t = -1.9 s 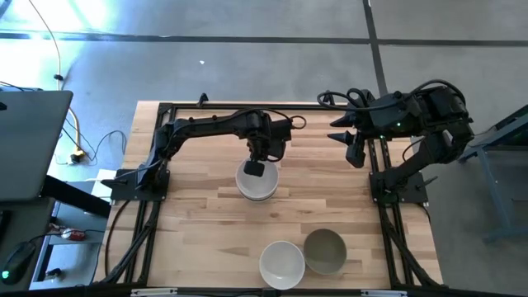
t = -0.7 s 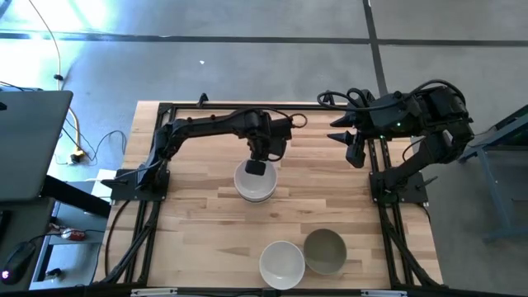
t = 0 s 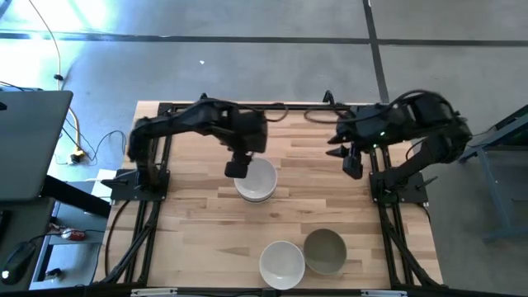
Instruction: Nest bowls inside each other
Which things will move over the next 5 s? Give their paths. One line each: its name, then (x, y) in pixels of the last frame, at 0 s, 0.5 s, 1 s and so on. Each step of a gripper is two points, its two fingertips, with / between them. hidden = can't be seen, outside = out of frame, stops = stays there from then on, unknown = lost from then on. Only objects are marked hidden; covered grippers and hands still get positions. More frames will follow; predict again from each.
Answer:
robot's left gripper: (253, 150)/(251, 161) (237, 151)/(236, 164) (230, 160)/(230, 172) stops
robot's right gripper: (327, 153)/(328, 144) (332, 174)/(334, 166) (335, 205)/(335, 197) (337, 225)/(338, 217) (336, 233)/(337, 226) (331, 236)/(333, 229) (328, 234)/(330, 228) (328, 234)/(330, 228) (328, 233)/(329, 229) (328, 234)/(329, 233) (327, 234)/(327, 234)

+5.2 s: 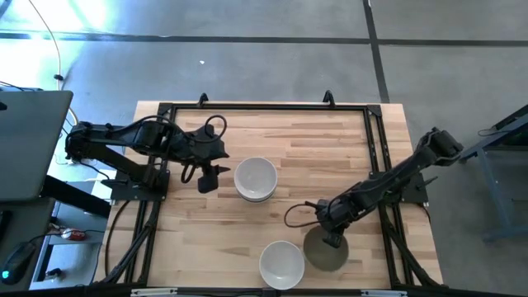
olive green bowl: (326, 248) (316, 225) (306, 195) (300, 177) (287, 172) (273, 168) (265, 169) (260, 171) (256, 175) stops
robot's left gripper: (229, 157)/(230, 169) (218, 152)/(220, 164) (206, 155)/(208, 166) (194, 159)/(195, 170) (190, 157)/(192, 167) (187, 156)/(189, 166) (189, 154)/(192, 165) stops
robot's right gripper: (329, 231)/(329, 231) (322, 208)/(322, 208) (314, 179)/(314, 179) (311, 163)/(311, 163) (298, 149)/(298, 149) (282, 150)/(282, 150) (277, 152)/(277, 152) (272, 159)/(272, 159) (267, 161)/(267, 161) (266, 166)/(266, 166) (267, 159)/(267, 159)

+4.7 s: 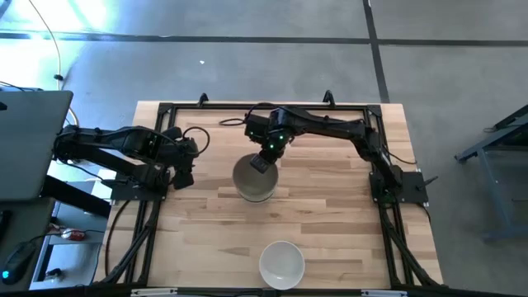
robot's right gripper: (267, 163)/(267, 163) (267, 162)/(267, 162) (268, 166)/(269, 165) (266, 166)/(267, 165) (264, 168)/(269, 162) (266, 163)/(270, 158) (270, 161)/(271, 160) (268, 162)/(268, 161) (265, 164)/(269, 158) (265, 164)/(270, 158) (270, 158)/(274, 152)

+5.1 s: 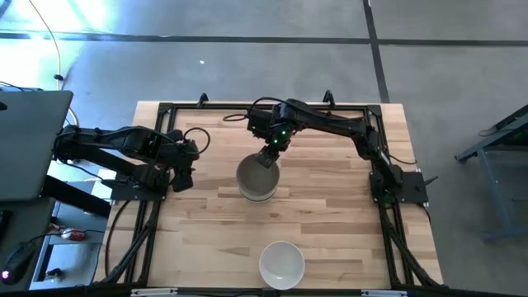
robot's left gripper: (192, 159)/(194, 169) (193, 159)/(195, 169) (193, 159)/(195, 169) (192, 159)/(195, 169) (194, 160)/(196, 170) (194, 161)/(196, 171) (195, 164)/(196, 174) (195, 165)/(195, 176) (199, 168)/(200, 179) stops
robot's right gripper: (270, 158)/(274, 152) (271, 156)/(271, 156) (271, 161)/(271, 160) (267, 159)/(270, 155) (274, 177)/(278, 169) (279, 205)/(282, 196) (289, 233)/(292, 223) (290, 248)/(295, 240) (294, 253)/(301, 246) (297, 254)/(303, 248) (295, 255)/(300, 250)

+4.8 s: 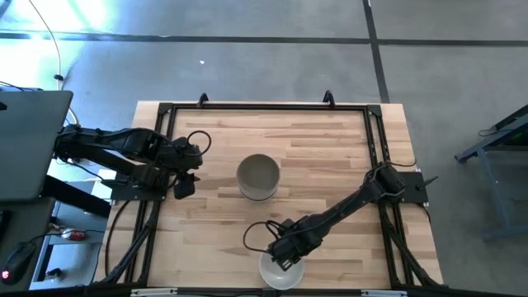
white bowl: (282, 265) (282, 265) (282, 265) (281, 265) (280, 264) (280, 256) (281, 233) (283, 207) (285, 177) (280, 165) (270, 158)
robot's right gripper: (294, 256)/(301, 250) (295, 253)/(300, 249) (295, 253)/(300, 249) (296, 250)/(297, 249) (296, 250)/(297, 250) (294, 246)/(294, 246) (294, 228)/(294, 228) (301, 195)/(301, 195) (302, 169)/(302, 169) (299, 152)/(299, 152) (284, 147)/(284, 147)

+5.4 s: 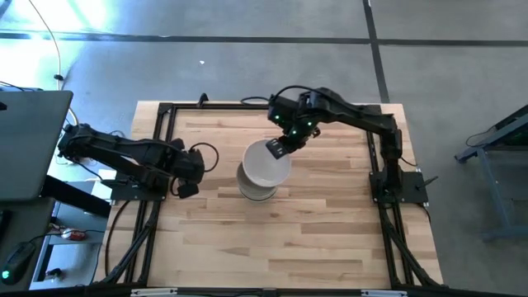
white bowl: (266, 163) (262, 167) (260, 166) (257, 171) (260, 169) stops
robot's right gripper: (284, 153)/(284, 153) (280, 156)/(280, 156) (277, 156)/(277, 156) (273, 161)/(273, 161) (277, 158)/(277, 158) (276, 162)/(276, 162) (277, 162)/(277, 162) (277, 162)/(277, 162) (277, 162)/(277, 162) (275, 163)/(280, 160) (273, 158)/(278, 154)

